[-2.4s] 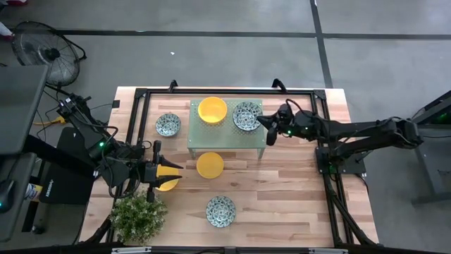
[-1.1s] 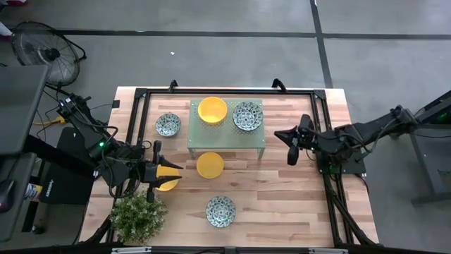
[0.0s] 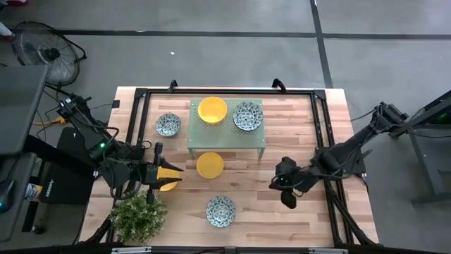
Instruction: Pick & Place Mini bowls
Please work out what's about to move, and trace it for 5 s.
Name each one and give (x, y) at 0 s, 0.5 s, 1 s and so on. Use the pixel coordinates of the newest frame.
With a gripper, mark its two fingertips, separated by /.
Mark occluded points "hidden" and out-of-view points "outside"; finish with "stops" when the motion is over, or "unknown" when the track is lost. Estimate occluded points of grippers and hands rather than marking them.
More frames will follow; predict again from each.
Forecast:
robot's left gripper: (184, 172)/(183, 179) (196, 179)/(195, 187) (207, 180)/(205, 188) (208, 183)/(209, 190) (213, 194)/(214, 200) (211, 196)/(213, 200) (212, 201)/(214, 205) stops
robot's right gripper: (269, 188)/(269, 188) (278, 182)/(278, 182) (292, 173)/(292, 173) (307, 164)/(307, 164) (309, 161)/(309, 161) (307, 158)/(307, 158) (304, 157)/(304, 157) (306, 152)/(306, 152) stops

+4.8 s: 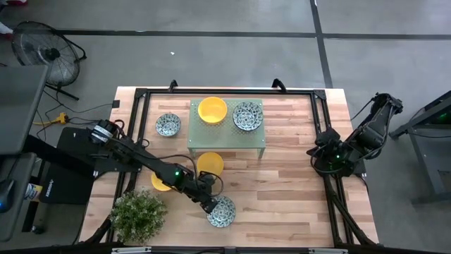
blue patterned bowl: (221, 212) (221, 212) (225, 208) (232, 204) stops
robot's left gripper: (209, 200)/(212, 203) (210, 200)/(213, 204) (212, 202)/(212, 202) (224, 196)/(224, 196) (229, 187)/(229, 187) (229, 190)/(229, 190) (225, 189)/(225, 189) (226, 189)/(226, 189) (228, 191)/(228, 191) (229, 193)/(229, 193) (231, 190)/(231, 190)
robot's right gripper: (307, 152)/(307, 152) (307, 153)/(307, 153) (306, 153)/(306, 153) (301, 178)/(301, 178) (286, 201)/(284, 199) (260, 204)/(254, 199) (257, 203)/(251, 200) (251, 208)/(245, 205) stops

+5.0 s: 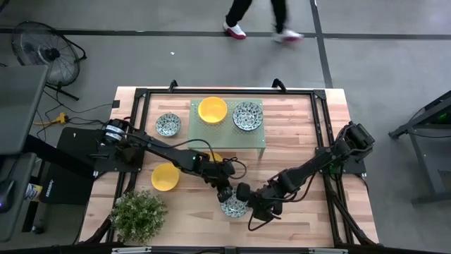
blue patterned bowl: (235, 202) (240, 200) (245, 187) (252, 172) (258, 154) (258, 131) (256, 111) (248, 111) (247, 114) stops
robot's left gripper: (231, 190)/(231, 190) (231, 186)/(232, 189) (235, 172)/(235, 176) (233, 161)/(233, 165) (216, 144)/(217, 149) (199, 142)/(199, 147) (186, 141)/(186, 146) (181, 140)/(181, 145) stops
robot's right gripper: (248, 206)/(248, 206) (252, 206)/(252, 206) (255, 197)/(255, 197) (261, 183)/(261, 183) (268, 174)/(268, 174) (262, 152)/(262, 152) (260, 123)/(260, 123) (249, 123)/(249, 123) (248, 128)/(248, 127) stops

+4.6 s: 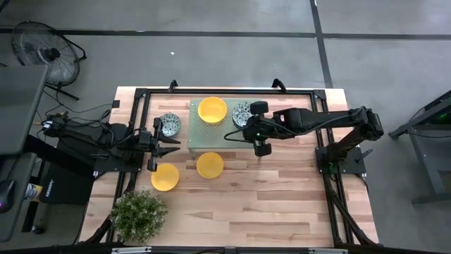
yellow bowl: (210, 165) (210, 165) (210, 165) (210, 165) (210, 165) (210, 165) (210, 165) (210, 165) (211, 165) (212, 168) (210, 179)
robot's left gripper: (181, 143)/(180, 148) (181, 144)/(180, 148) (181, 145)/(180, 150) (181, 147)/(180, 152) (180, 150)/(179, 155) stops
robot's right gripper: (248, 129)/(248, 129) (249, 130)/(248, 126) (246, 128)/(246, 121) (242, 139)/(241, 132) (234, 171)/(233, 163) (226, 184)/(225, 177) (218, 183)/(217, 177) (217, 179)/(215, 174) (217, 177)/(215, 172) (218, 177)/(217, 177) (218, 194)/(218, 194)

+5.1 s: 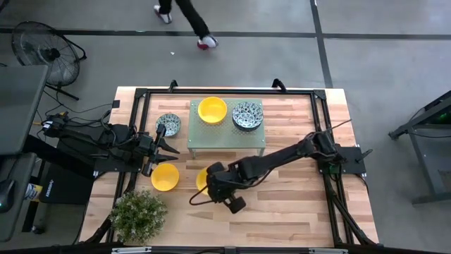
yellow bowl: (210, 181) (210, 152) (210, 124) (211, 102) (211, 105) (212, 107) stops
robot's right gripper: (217, 195)/(217, 195) (209, 172)/(209, 172) (207, 135)/(207, 135) (211, 116)/(211, 116) (212, 119)/(212, 119) (209, 121)/(209, 115) (208, 117)/(208, 110) (207, 114)/(207, 114) (210, 115)/(210, 115) (209, 119)/(209, 119) (219, 107)/(219, 107)

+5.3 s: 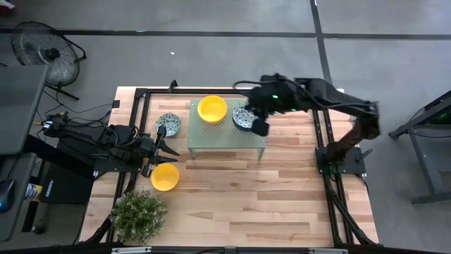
robot's left gripper: (179, 156)/(178, 160) (180, 153)/(179, 158) (181, 145)/(181, 150) (181, 140)/(181, 144) (181, 139)/(181, 143) (181, 137)/(182, 142) (181, 135)/(181, 139) (179, 129)/(180, 133) (166, 117)/(167, 121) (154, 108)/(156, 112) (171, 110)/(172, 114)
robot's right gripper: (244, 108)/(244, 108) (266, 123)/(266, 123) (270, 136)/(270, 136) (279, 139)/(279, 139) (284, 141)/(284, 141) (286, 142)/(286, 142) (284, 146)/(284, 146) stops

